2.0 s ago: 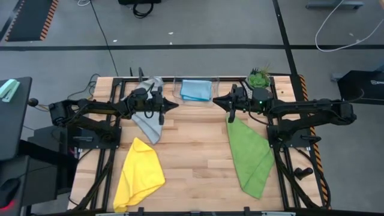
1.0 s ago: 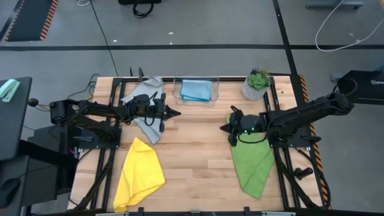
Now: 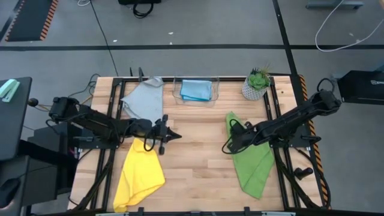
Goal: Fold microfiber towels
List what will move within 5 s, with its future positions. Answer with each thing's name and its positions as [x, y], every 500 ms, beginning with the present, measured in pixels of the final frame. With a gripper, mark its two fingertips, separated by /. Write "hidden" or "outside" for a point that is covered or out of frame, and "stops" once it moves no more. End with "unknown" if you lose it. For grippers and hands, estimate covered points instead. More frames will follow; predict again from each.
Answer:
green microfiber towel: [250, 155] [248, 155] [247, 155] [245, 155] [245, 155] [245, 155] [241, 156] [236, 158] [234, 157] stops
robot's left gripper: [182, 137]/[181, 137] [180, 141]/[180, 142] [180, 142]/[180, 143] [186, 151]/[186, 151] [191, 157]/[191, 157] [190, 162]/[190, 163] [190, 163]/[189, 164] [190, 160]/[190, 160] [191, 150]/[191, 150] stops
robot's right gripper: [231, 138]/[231, 138] [236, 134]/[236, 134] [236, 142]/[236, 142] [236, 145]/[236, 145] [235, 151]/[235, 151] [242, 149]/[242, 149] [241, 152]/[241, 152] [239, 148]/[239, 148] [232, 149]/[232, 149] [238, 147]/[238, 147] [243, 144]/[248, 142]

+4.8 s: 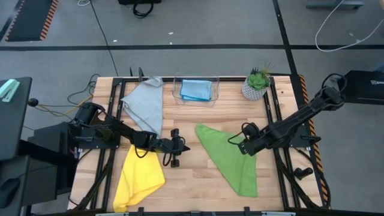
green microfiber towel: [233, 156] [233, 156] [232, 155] [232, 154] [232, 154] [232, 154] [232, 154] [232, 154] [230, 155] [226, 158] [220, 161]
robot's right gripper: [245, 144]/[249, 141] [243, 144]/[247, 143] [243, 141]/[244, 140] [240, 139]/[244, 137] [240, 135]/[244, 132] [239, 136]/[242, 134] [240, 137]/[243, 135] [235, 136]/[236, 135] [220, 145]/[221, 144] [201, 159]/[201, 158] [197, 167]/[198, 161]

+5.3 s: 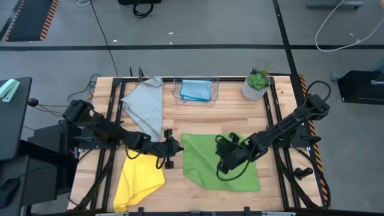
green microfiber towel: [220, 161] [221, 159] [221, 157] [223, 154] stops
robot's left gripper: [184, 149]/[184, 149] [185, 142]/[185, 142] [185, 133]/[185, 134] [186, 150]/[186, 153] [187, 155]/[186, 164] [188, 158]/[187, 165] [193, 163]/[191, 171] [193, 170]/[192, 171] [191, 166]/[191, 166] [189, 167]/[189, 167] [188, 169]/[188, 169]
robot's right gripper: [216, 153]/[217, 153] [235, 143]/[235, 143] [238, 136]/[238, 136] [236, 136]/[236, 136] [234, 135]/[234, 135] [233, 136]/[233, 135] [233, 136]/[233, 136] [231, 137]/[231, 137] [233, 165]/[233, 163] [258, 191]/[258, 186] [258, 188]/[258, 182]

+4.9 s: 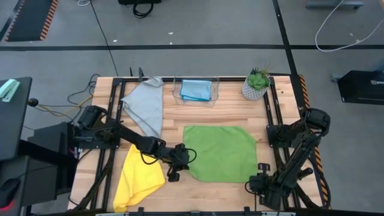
green microfiber towel: [220, 154] [220, 154] [220, 154] [215, 154] [209, 149] [203, 123] [204, 102] [207, 112] [205, 125] [203, 136] [200, 132]
robot's left gripper: [189, 169]/[189, 169] [188, 169]/[188, 169] [188, 169]/[188, 169] [182, 171]/[182, 171] [174, 138]/[174, 138] [168, 109]/[168, 110] [167, 95]/[167, 95] [170, 112]/[170, 112] [168, 125]/[168, 125] [165, 116]/[165, 116] [165, 114]/[165, 114]
robot's right gripper: [257, 188]/[257, 182] [258, 185]/[258, 179] [256, 182]/[255, 180] [255, 185]/[255, 185] [248, 156]/[248, 155] [243, 111]/[243, 111] [256, 85]/[257, 85] [250, 105]/[250, 104] [246, 124]/[246, 124] [252, 124]/[253, 124] [245, 119]/[245, 119]

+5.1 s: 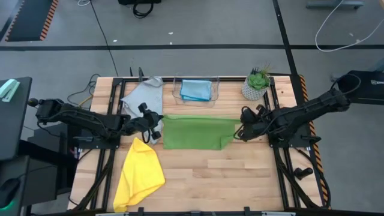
robot's left gripper: [163, 116]/[163, 116] [163, 127]/[164, 127] [163, 139]/[163, 139] [160, 110]/[161, 111] [166, 126]/[168, 132] [171, 139]/[171, 140] [172, 146]/[172, 146] [178, 152]/[178, 152] [184, 139]/[184, 139] stops
robot's right gripper: [242, 121]/[242, 121] [239, 131]/[239, 131] [239, 148]/[239, 147] [236, 120]/[236, 119] [228, 131]/[231, 126] [224, 142]/[225, 141] [227, 151]/[227, 150] [229, 157]/[230, 155] [222, 140]/[225, 134] [222, 144]/[225, 139] [225, 153]/[226, 151]

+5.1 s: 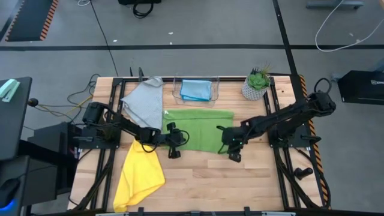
green microfiber towel: [197, 131] [197, 131] [197, 131] [197, 131] [197, 131] [196, 131] [196, 131] [196, 130] [196, 126] [198, 112] [197, 118]
robot's left gripper: [185, 141]/[185, 141] [181, 140]/[181, 140] [168, 121]/[168, 126] [166, 119]/[165, 124] [166, 117]/[166, 117] [170, 112]/[170, 112] [172, 105]/[172, 105] [172, 105]/[172, 105] [170, 103]/[171, 103] [161, 89]/[161, 89] [165, 134]/[165, 134]
robot's right gripper: [228, 154]/[228, 152] [230, 153]/[230, 148] [228, 127]/[231, 120] [227, 127]/[230, 120] [227, 127]/[230, 120] [227, 125]/[230, 115] [227, 122]/[228, 112] [228, 115]/[229, 111] [232, 109]/[232, 109] [238, 91]/[238, 91] [231, 129]/[231, 129]

